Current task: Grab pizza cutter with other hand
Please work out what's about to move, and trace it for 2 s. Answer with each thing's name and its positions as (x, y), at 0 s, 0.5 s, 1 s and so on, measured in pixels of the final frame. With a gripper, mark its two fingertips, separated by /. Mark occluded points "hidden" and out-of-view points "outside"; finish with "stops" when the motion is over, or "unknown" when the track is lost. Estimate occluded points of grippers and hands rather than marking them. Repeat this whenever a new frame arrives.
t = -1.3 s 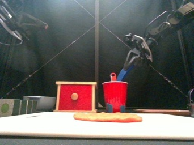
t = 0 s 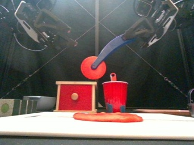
pizza cutter with blue handle and red wheel: (104, 57) (89, 63) (85, 68) (85, 71) (83, 73)
left gripper: (70, 30)/(76, 44) (90, 50)/(91, 62) (92, 59)/(92, 66) (88, 63)/(87, 66) (87, 68)/(86, 70)
right gripper: (123, 38)/(125, 40) (107, 43)/(110, 46) (103, 47)/(106, 49) (103, 49)/(105, 51) (102, 51)/(105, 53)

